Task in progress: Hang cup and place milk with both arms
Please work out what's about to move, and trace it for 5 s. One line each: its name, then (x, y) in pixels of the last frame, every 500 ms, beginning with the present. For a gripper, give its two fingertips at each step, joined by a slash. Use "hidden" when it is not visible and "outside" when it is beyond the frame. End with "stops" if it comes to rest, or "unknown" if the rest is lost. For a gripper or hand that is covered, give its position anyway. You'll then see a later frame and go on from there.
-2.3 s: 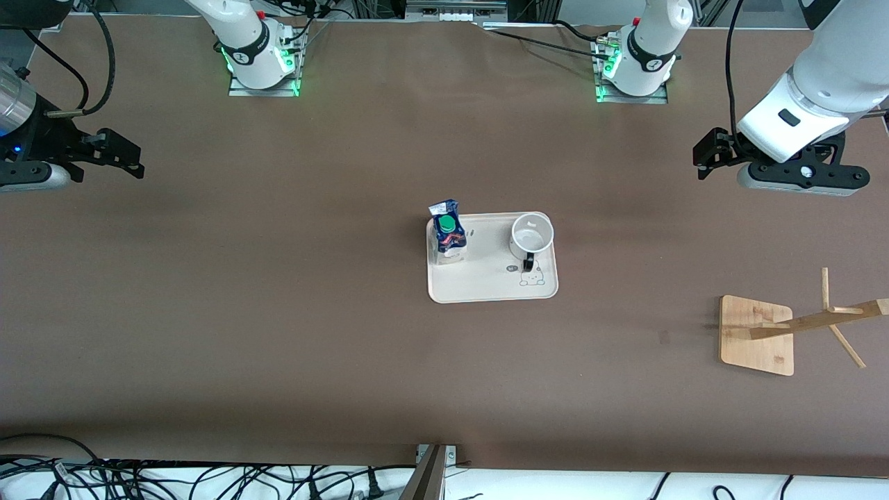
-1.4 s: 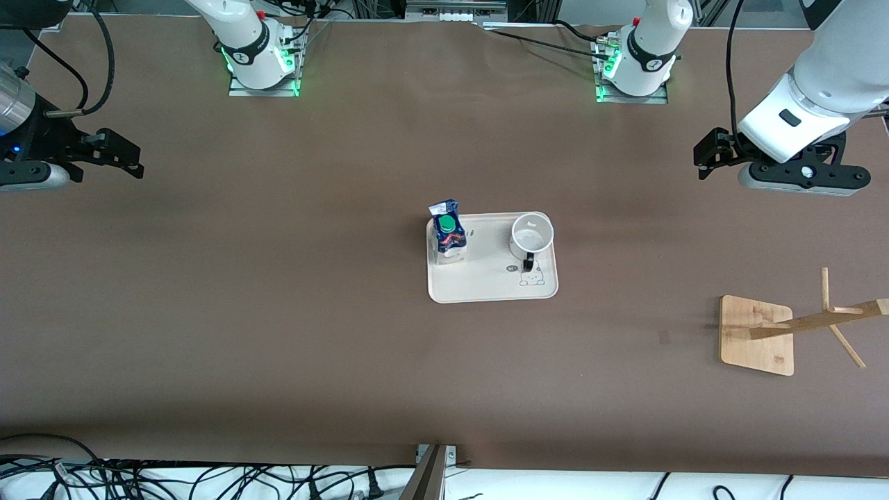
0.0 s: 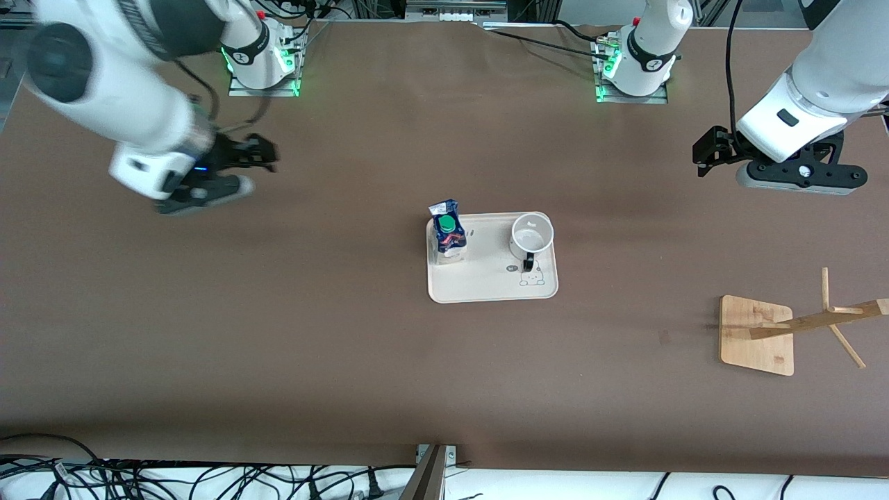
blue and white milk carton: (447, 231) (447, 231) (447, 231) (447, 234) (440, 242) (412, 252) (345, 270) (271, 271) (245, 266) (241, 267) (238, 269)
white smiley mug: (531, 236) (531, 236) (531, 236) (531, 236) (528, 236) (528, 236) (528, 236) hidden hidden hidden (543, 264)
robot's left gripper: (702, 172)/(762, 177) (700, 171)/(760, 176) (700, 169)/(760, 174) (701, 169)/(761, 174) (701, 172)/(760, 177) (676, 192)/(730, 199) (636, 230)/(683, 235) (526, 245)/(570, 245) (496, 239)/(535, 236) (503, 237)/(524, 235) (510, 250)/(512, 249)
robot's right gripper: (225, 183)/(273, 169) (366, 200)/(410, 187) (418, 219)/(460, 206) (430, 224)/(468, 213) (442, 225)/(456, 221) (435, 225)/(443, 223) (343, 255)/(353, 253) (253, 265)/(263, 262) (220, 253)/(230, 251) (215, 261)/(226, 259) (217, 267)/(228, 265)

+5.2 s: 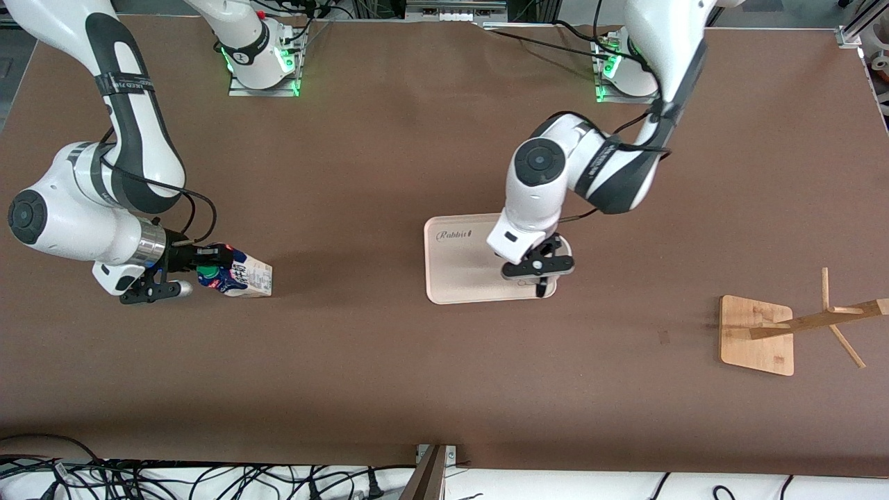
white smiley mug: (543, 264) (652, 284) (743, 287) (797, 266) (817, 268) (818, 281) (816, 297) (813, 312) (813, 314) stops
robot's left gripper: (524, 261)/(526, 260) (640, 294)/(643, 293) (729, 279)/(732, 278) (787, 261)/(791, 261) (800, 267)/(803, 267) (808, 275)/(812, 274) (796, 277)/(826, 272) (728, 252)/(783, 253) (704, 234)/(760, 239) (725, 213)/(782, 215) (717, 207)/(773, 210)
robot's right gripper: (217, 266)/(230, 264) (207, 266)/(237, 261) (177, 265)/(216, 257) (115, 204)/(166, 191) (83, 165)/(138, 154) (86, 179)/(140, 170) (83, 184)/(137, 176) stops

